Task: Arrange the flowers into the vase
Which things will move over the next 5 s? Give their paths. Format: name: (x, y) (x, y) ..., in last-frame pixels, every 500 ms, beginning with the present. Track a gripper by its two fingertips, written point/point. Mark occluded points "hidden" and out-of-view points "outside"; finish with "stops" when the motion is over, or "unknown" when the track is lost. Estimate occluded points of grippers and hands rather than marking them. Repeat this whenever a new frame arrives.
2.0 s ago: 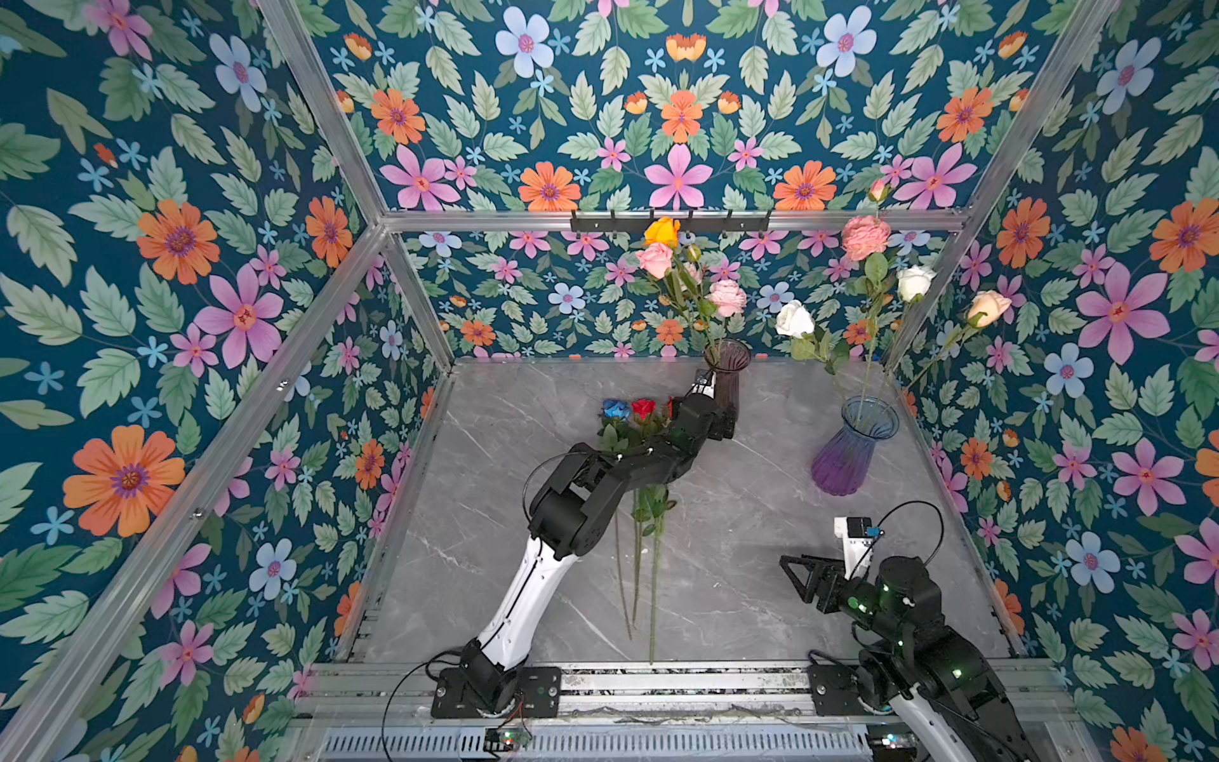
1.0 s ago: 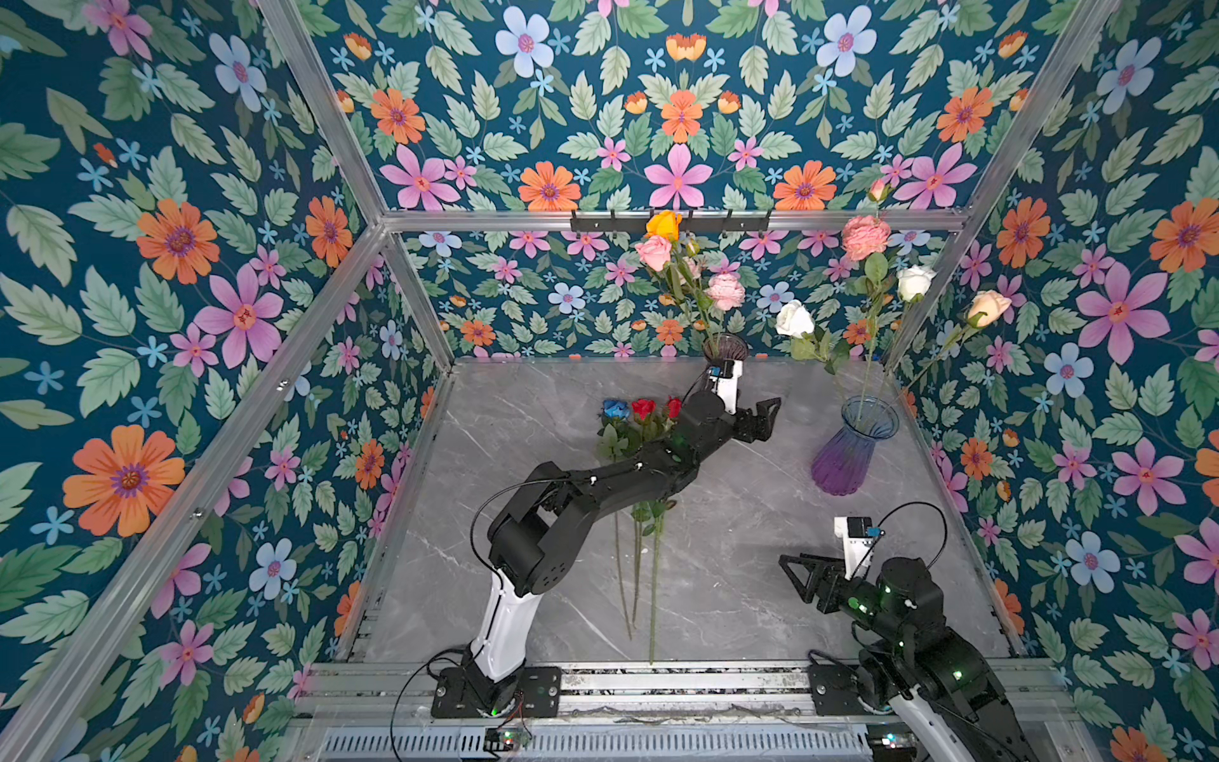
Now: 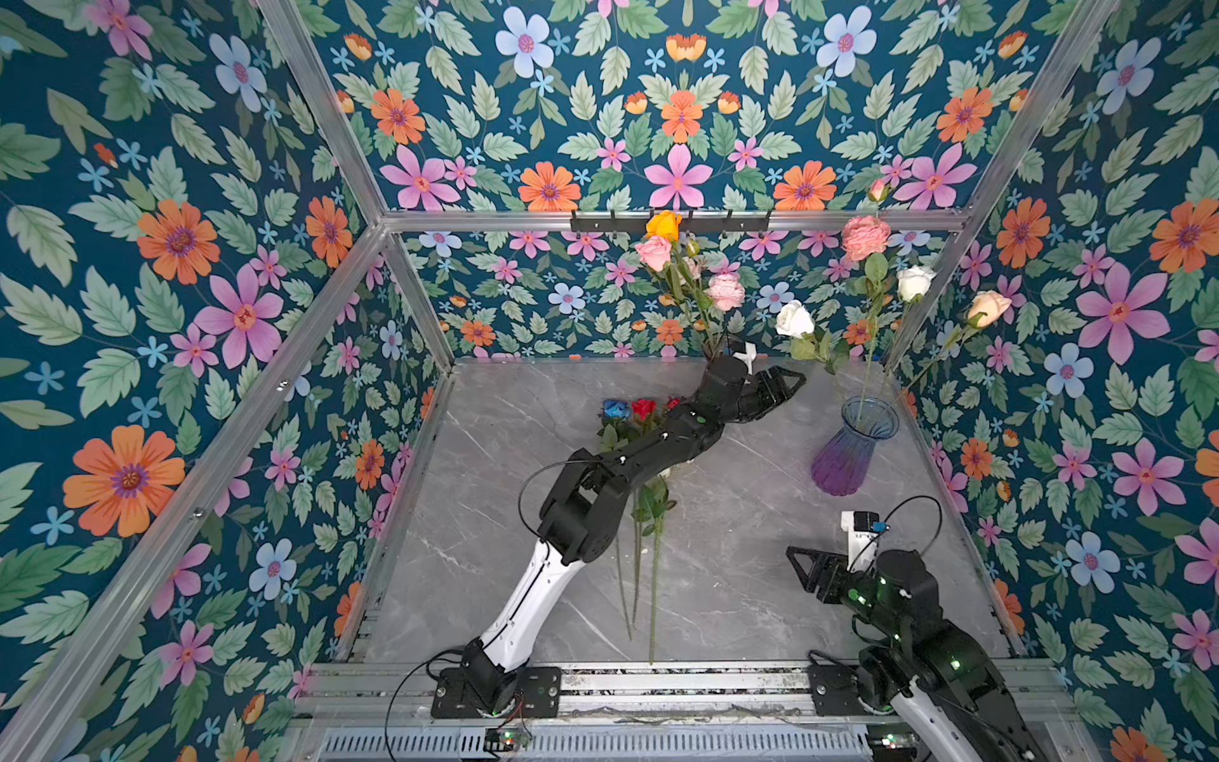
robot's left gripper: (786, 391)/(807, 376) (744, 450)/(769, 450) (673, 477)/(704, 486) (662, 475)/(695, 484) (658, 475)/(691, 484) (650, 475)/(684, 484) (631, 480)/(666, 491) stops
robot's right gripper: (788, 551)/(810, 554) (776, 486)/(796, 492) (791, 455)/(813, 460) (808, 458)/(831, 461) (819, 459)/(842, 462) (766, 446)/(792, 442) (782, 383)/(807, 377) (803, 358)/(833, 352) (810, 355)/(839, 349) (802, 360)/(826, 355) (798, 376)/(806, 374)

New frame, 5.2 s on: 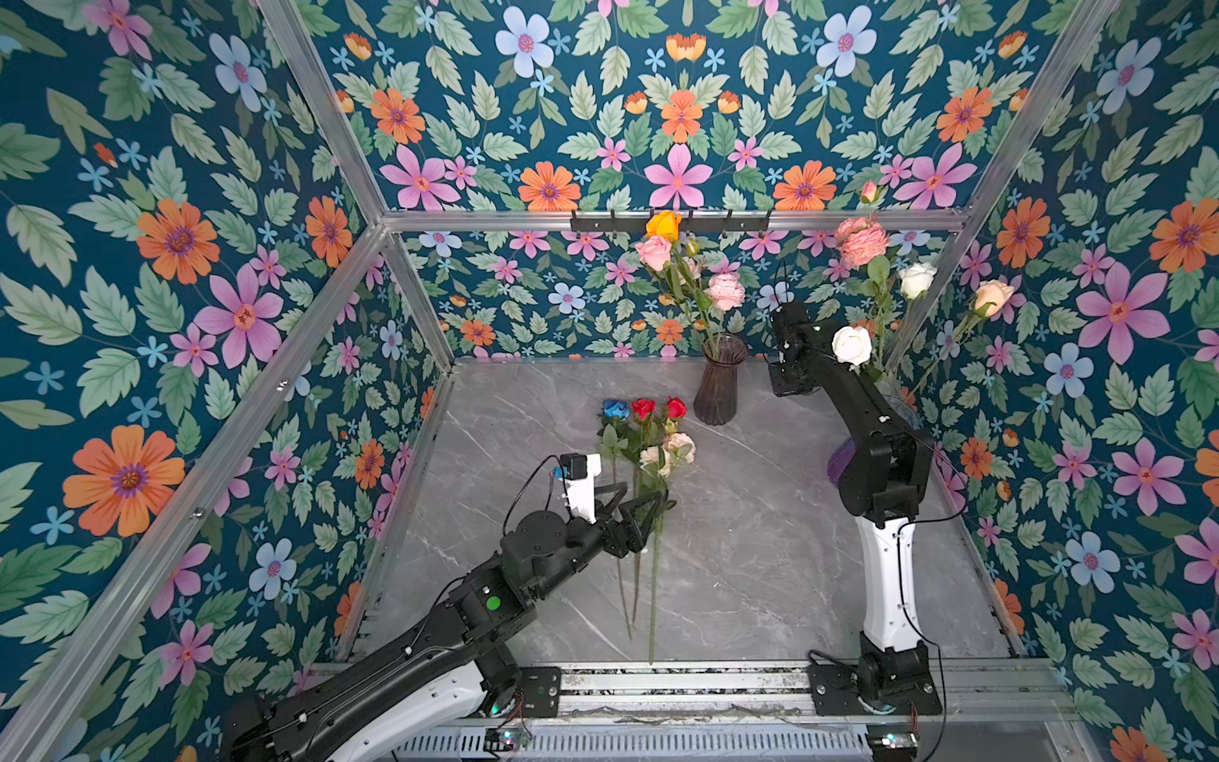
clear glass vase: (790, 383) (769, 397) (755, 463) (741, 509) (728, 549) stops
blue rose: (617, 499) (617, 499) (617, 499) (617, 499) (617, 499) (617, 499) (617, 499) (617, 499) (617, 499) (610, 505) (599, 516)
robot's left gripper: (629, 487)/(662, 496) (613, 484)/(646, 493) (602, 485)/(637, 493) (604, 491)/(639, 498) (602, 502)/(638, 508) (601, 503)/(637, 508) (601, 509)/(636, 514) (622, 508)/(656, 513) (602, 511)/(625, 512) (605, 487)/(619, 490) (604, 499)/(606, 499)
robot's right gripper: (799, 386)/(801, 385) (785, 394)/(789, 392) (757, 450)/(761, 448) (725, 549)/(729, 546) (720, 555)/(724, 551) (710, 546)/(731, 528) (775, 507)/(797, 499) (773, 571)/(791, 572) stops

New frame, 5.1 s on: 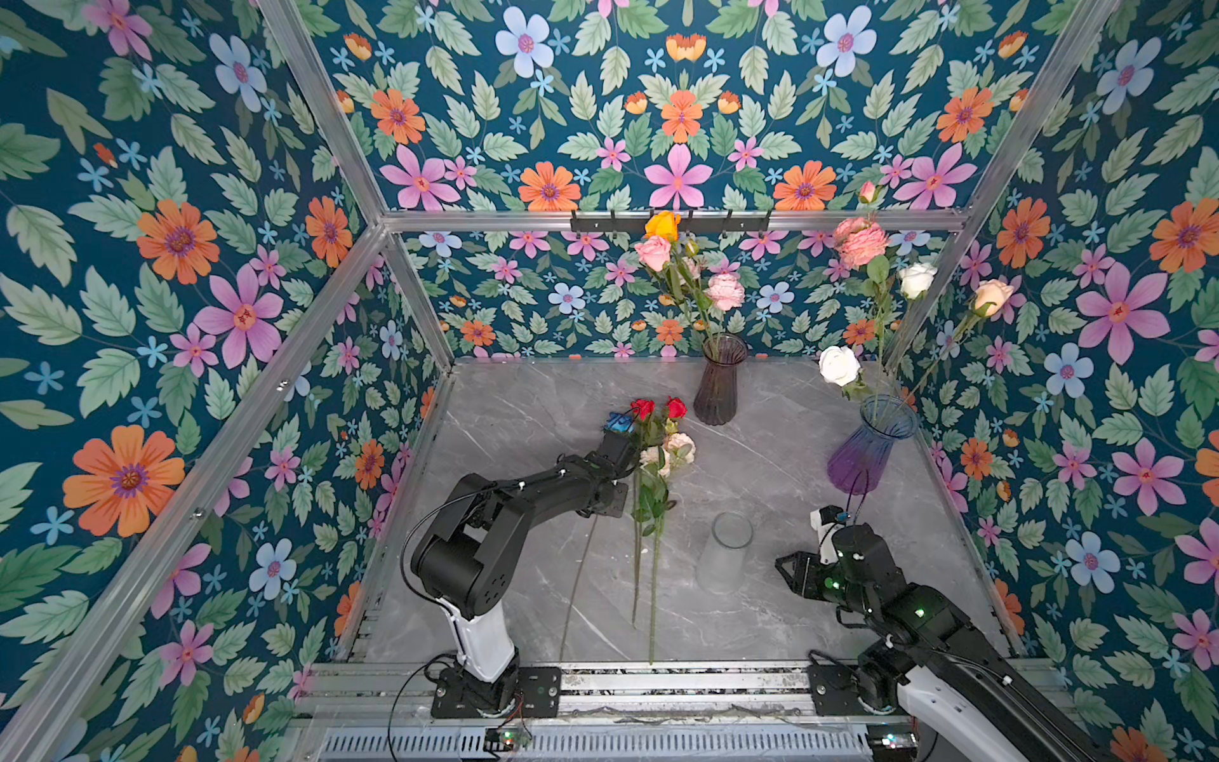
blue rose: (596, 518) (594, 522) (594, 522) (595, 522) (599, 510) (617, 467) (669, 392) (725, 329) (730, 350) (709, 414) (684, 451)
robot's left gripper: (603, 503)/(604, 503) (599, 484)/(607, 485) (580, 535)/(593, 537) (584, 546)/(595, 548) (593, 538)/(594, 538) (610, 489)/(611, 489) (665, 436)/(666, 436) (737, 399)/(738, 400) (730, 427)/(731, 428) (713, 447)/(731, 465) (663, 475)/(707, 506)

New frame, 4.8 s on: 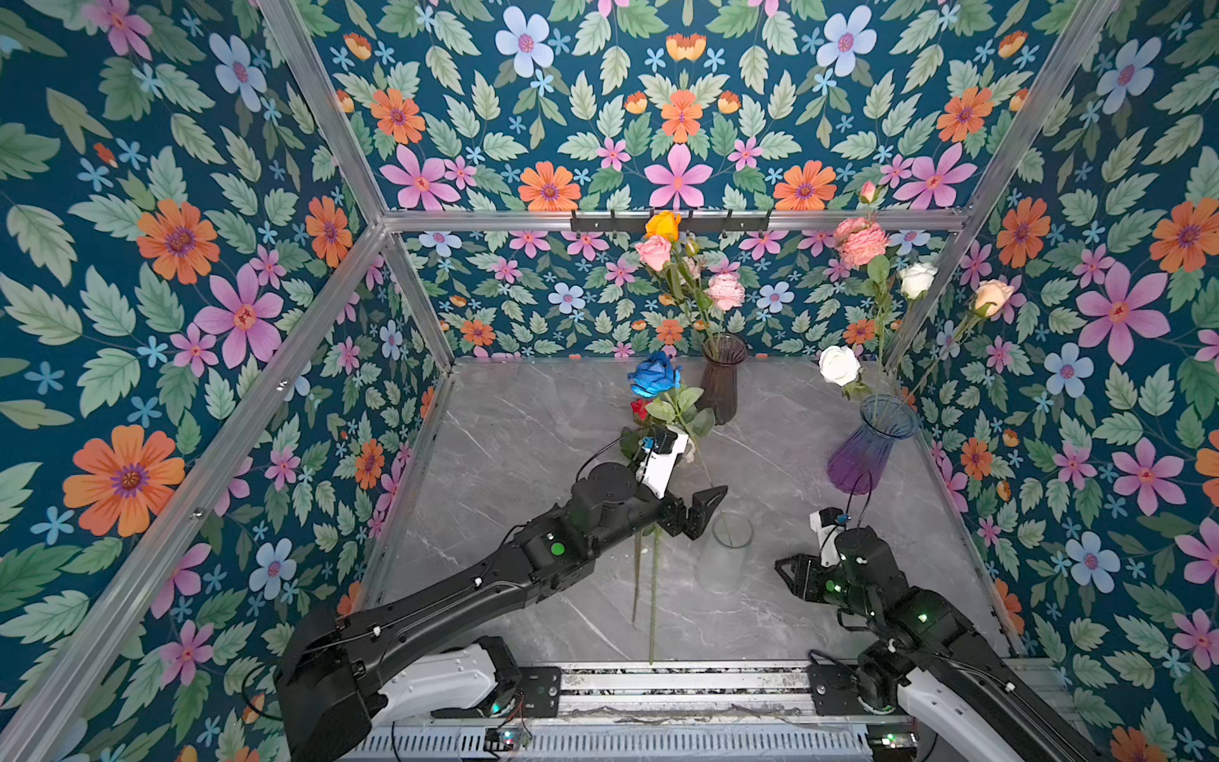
red rose: (655, 486) (655, 486) (655, 486) (655, 486) (647, 485) (634, 481) (620, 472) (615, 475) stops
robot's left gripper: (684, 458)/(727, 490) (633, 499)/(676, 525) (604, 518)/(634, 522) (613, 505)/(633, 507) (630, 489)/(641, 491) (624, 492)/(630, 493) (618, 487)/(619, 487) (594, 434)/(595, 434) (603, 483)/(619, 484) (615, 480)/(628, 480) (619, 474)/(624, 474)

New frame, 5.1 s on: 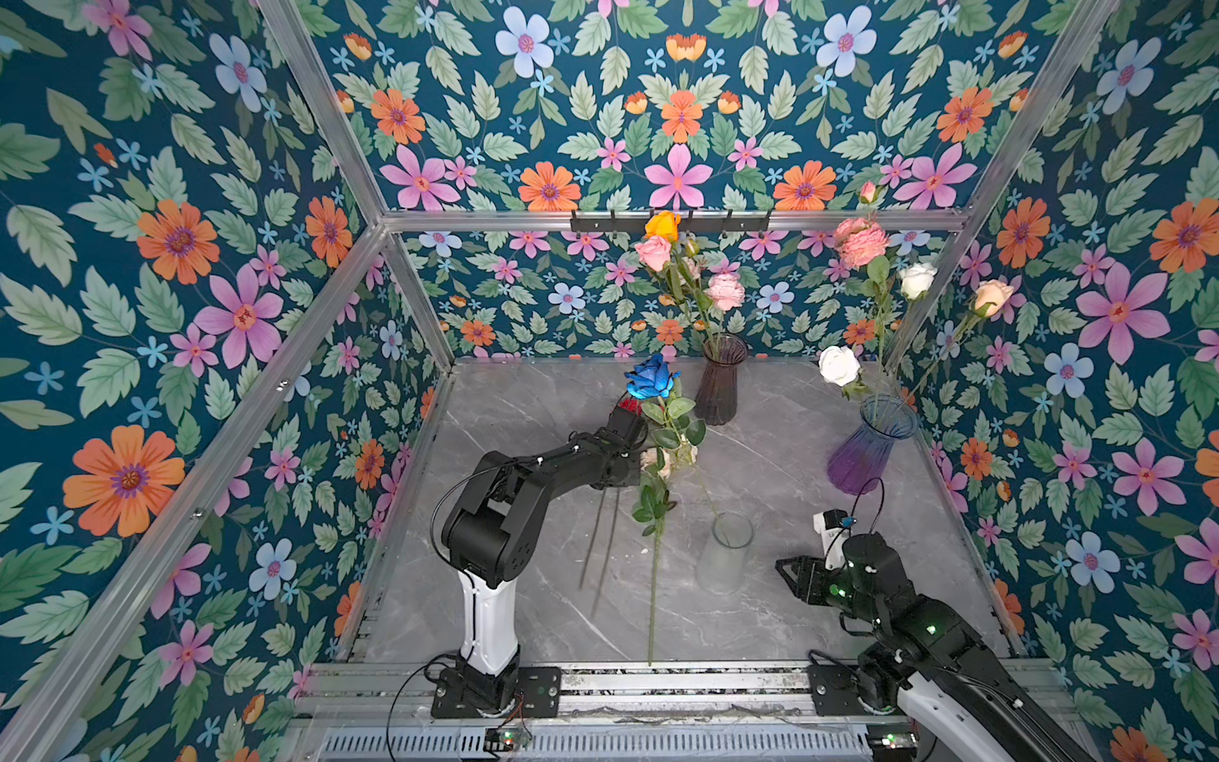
red rose: (617, 493) (617, 442) (570, 368) (725, 390) (777, 417) (755, 439) (721, 454) stops
robot's left gripper: (621, 475)/(624, 475) (620, 426)/(622, 426) (594, 385)/(596, 386) (756, 418)/(757, 421) (789, 428)/(790, 431) (757, 435)/(760, 438) (685, 431)/(718, 444) (626, 473)/(643, 480) (584, 503)/(605, 506) (612, 470)/(627, 472) (610, 458)/(625, 461)

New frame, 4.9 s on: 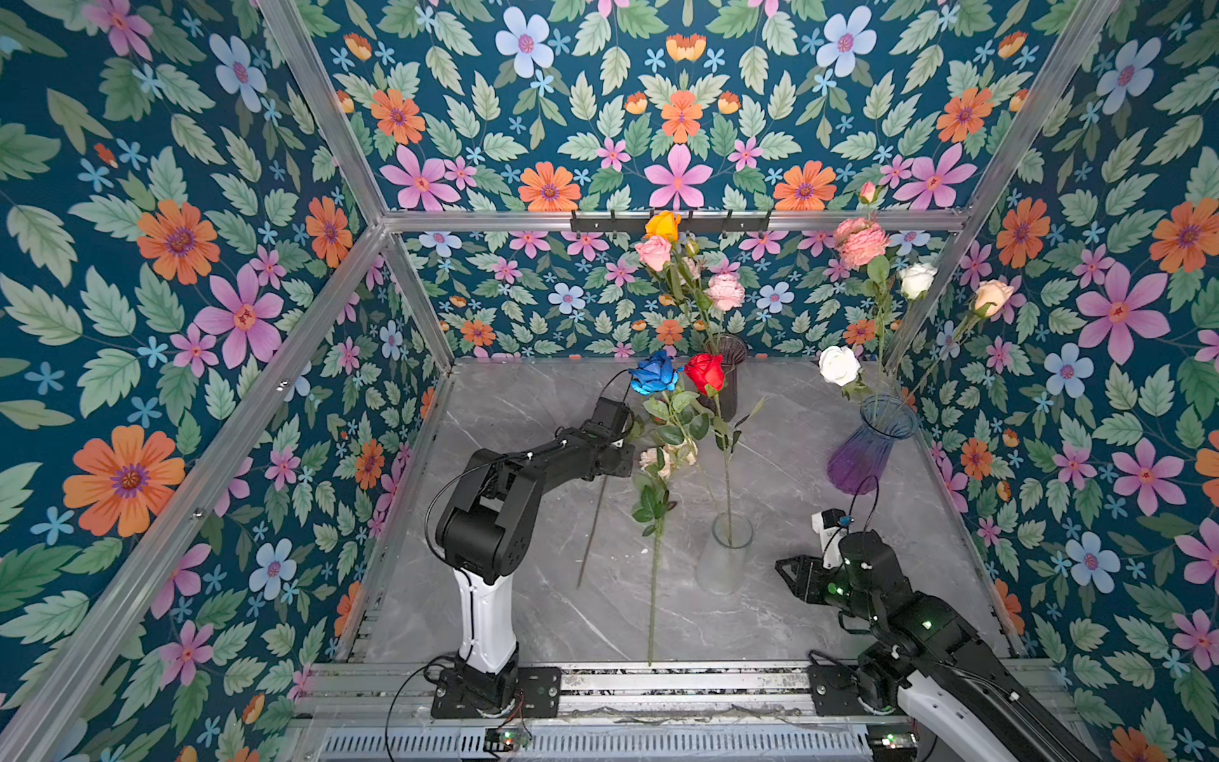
red rose: (611, 478) (609, 478) (609, 478) (610, 477) (611, 469) (611, 431) (574, 430) (596, 421) (642, 415) (769, 438) (794, 442)
robot's left gripper: (611, 459)/(626, 462) (608, 462)/(620, 465) (603, 456)/(615, 458) (609, 464)/(613, 465) (611, 446)/(612, 446) (602, 419)/(604, 419) (561, 449)/(562, 450) (586, 435)/(587, 437) (649, 423)/(650, 426) (752, 420)/(753, 422) (772, 403)/(774, 406)

